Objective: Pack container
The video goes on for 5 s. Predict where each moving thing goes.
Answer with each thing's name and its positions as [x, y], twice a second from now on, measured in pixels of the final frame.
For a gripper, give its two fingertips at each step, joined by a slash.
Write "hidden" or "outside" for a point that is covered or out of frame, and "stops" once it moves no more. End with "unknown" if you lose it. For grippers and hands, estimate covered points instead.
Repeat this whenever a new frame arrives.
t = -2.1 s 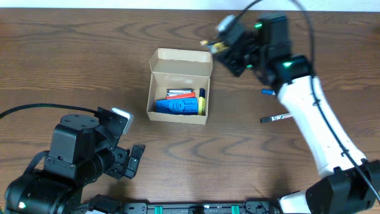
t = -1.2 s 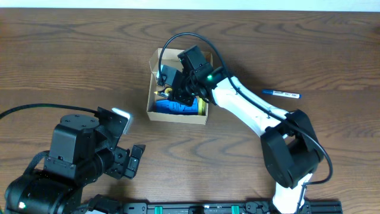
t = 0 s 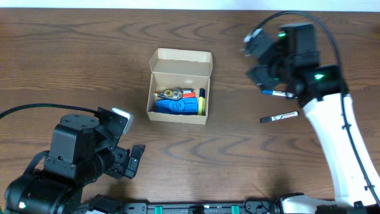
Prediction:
blue-capped white marker: [281, 94] [281, 94] [281, 94] [281, 94] [281, 93] [281, 92] [272, 90] [228, 72] hidden [172, 102] [172, 103]
robot's right gripper: [250, 70]/[270, 51] [283, 83]/[303, 71] [272, 95]/[286, 85] [270, 94]/[284, 85] [271, 94]/[283, 85] [271, 92]/[279, 86] [274, 88]/[276, 87] [239, 43]/[241, 42] [179, 79]/[179, 77] [167, 96]/[167, 95] [164, 98]/[165, 84]

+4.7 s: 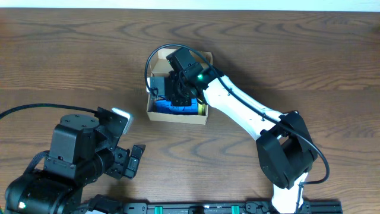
robot's right gripper: [166, 98]/[166, 91] [169, 92]/[174, 76] [230, 80]/[243, 62] [276, 88]/[293, 90] [283, 121]/[295, 132] [281, 118]/[290, 132] [279, 109]/[287, 126] [276, 109]/[287, 133] [275, 105]/[287, 129] [279, 110]/[285, 119] [278, 113]/[279, 113]

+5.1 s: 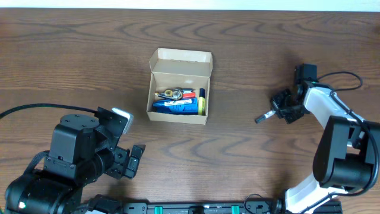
yellow correction tape dispenser: [170, 94] [170, 94] [170, 94] [170, 94] hidden [170, 93] [170, 93] [173, 95] [180, 96] [188, 88] [188, 93]
blue-capped white marker: [173, 103] [173, 103] [173, 103] [173, 103] [173, 103] [175, 103] [176, 103] [180, 104] [188, 105] [192, 98] [193, 102]
black-capped white marker: [273, 112] [249, 70] [193, 74] [175, 99] hidden hidden hidden hidden hidden hidden hidden
cardboard box with hinged lid: [180, 87] [180, 87] [180, 87] [180, 87] [180, 87] [180, 87] [180, 87] [183, 88] [191, 89] [197, 84] [197, 88]
robot's right gripper: [274, 111]/[275, 111] [249, 65]/[250, 65] [182, 66]/[182, 66] [169, 96]/[169, 95] [167, 106]/[170, 86] [188, 85]/[208, 77] [203, 97]/[222, 98] [209, 103]/[225, 104] [222, 103]/[226, 104] [224, 104]/[224, 104] [227, 103]/[227, 103]

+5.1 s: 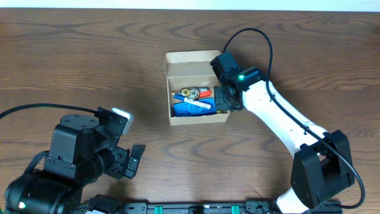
robot's left gripper: [111, 133]/[143, 148] [111, 133]/[143, 148] [108, 132]/[140, 147] [103, 125]/[137, 138] [121, 77]/[152, 86] [145, 67]/[145, 67] [158, 72]/[159, 72] [167, 69]/[167, 68] [167, 69]/[167, 69] [162, 66]/[162, 65] [160, 64]/[160, 64]
robot's right gripper: [228, 103]/[228, 103] [213, 108]/[241, 106] [214, 85]/[246, 84] [218, 93]/[250, 90] [231, 77]/[252, 78] [240, 65]/[240, 65] [226, 71]/[226, 71] [222, 68]/[222, 68] [219, 66]/[219, 66] stops

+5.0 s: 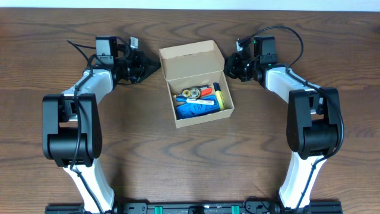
cardboard box with hinged lid: [197, 84] [195, 86] [195, 84] [194, 78] [194, 76] [195, 81] [194, 92] [194, 97] stops
robot's left gripper: [160, 64]/[160, 64] [154, 80]/[154, 80] [168, 81]/[169, 80] [166, 66]/[166, 66] [167, 58]/[168, 58] [170, 55]/[171, 54] [169, 64]/[169, 64] [159, 86]/[159, 87] [166, 94]/[166, 94] [168, 104]/[168, 104] [162, 110]/[163, 110]
robot's right gripper: [216, 66]/[216, 66] [216, 66]/[216, 66] [216, 66]/[216, 66] [214, 67]/[214, 67] [216, 64]/[216, 64] [215, 53]/[215, 53] [218, 58]/[218, 58] [220, 85]/[220, 85] [221, 103]/[221, 103] [221, 113]/[221, 113] [220, 112]/[220, 112]

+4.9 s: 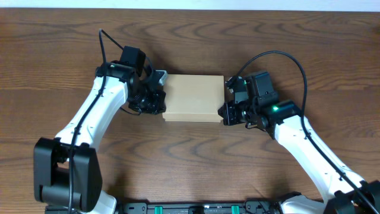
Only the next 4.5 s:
robot's left gripper: [164, 110]/[164, 110] [143, 128]/[144, 129] [126, 156]/[145, 165] [121, 156]/[149, 167] [114, 144]/[144, 155] [121, 131]/[148, 140] [124, 129]/[150, 137] stops
robot's right gripper: [219, 112]/[219, 112] [250, 131]/[250, 131] [266, 170]/[285, 163] [261, 172]/[289, 163] [261, 172]/[289, 163] [261, 172]/[289, 163] [261, 172]/[289, 163] [261, 172]/[289, 163] [257, 151]/[286, 145] [244, 143]/[271, 137]

